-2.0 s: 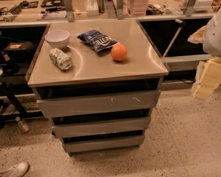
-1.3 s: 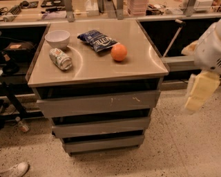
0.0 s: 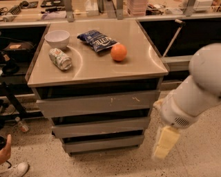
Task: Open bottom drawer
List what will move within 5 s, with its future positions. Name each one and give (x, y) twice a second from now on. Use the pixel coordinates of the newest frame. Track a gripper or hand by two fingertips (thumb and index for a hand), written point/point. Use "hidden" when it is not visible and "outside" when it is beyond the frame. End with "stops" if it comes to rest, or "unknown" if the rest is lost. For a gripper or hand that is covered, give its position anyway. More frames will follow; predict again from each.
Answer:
robot gripper with yellow fingers: (154, 105)/(156, 159) (146, 120)/(151, 166) (138, 134)/(145, 172) (131, 145)/(139, 176) (126, 148)/(132, 176) (125, 145)/(128, 176) (125, 145)/(126, 176) (126, 143)/(126, 174) (125, 143)/(124, 173) (124, 139)/(121, 166) (125, 137)/(119, 162)
human hand: (1, 142)/(9, 135) outside outside outside (1, 138)/(13, 131) outside (0, 153)/(4, 146) outside (0, 155)/(2, 148) outside outside

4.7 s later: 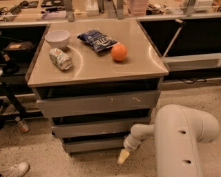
gray bottom drawer: (104, 142) (104, 142) (104, 142) (104, 143) (104, 143) (104, 143) (104, 145) (104, 146) (104, 149) stops
robot gripper with yellow fingers: (124, 138)/(119, 163) (125, 137)/(119, 162) (125, 136)/(119, 160) (126, 136)/(119, 160) (126, 136)/(119, 160) (125, 137)/(119, 160) (126, 138)/(119, 163) (126, 141)/(120, 166) (127, 146)/(121, 171) (126, 146)/(120, 171) (127, 149)/(121, 174)

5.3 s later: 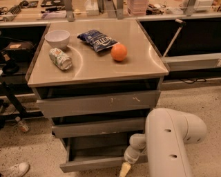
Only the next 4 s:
gray bottom drawer: (104, 152) (104, 154) (104, 155) (104, 155) (104, 155) (104, 155) (104, 156) (105, 159) (105, 162)
robot gripper with yellow fingers: (127, 151)/(122, 176) (130, 156)/(127, 176) (131, 156)/(127, 176) (130, 154)/(126, 176) (129, 154)/(126, 176) (129, 155)/(126, 176) (130, 157)/(127, 176) (132, 162)/(130, 176) (135, 167)/(134, 176)

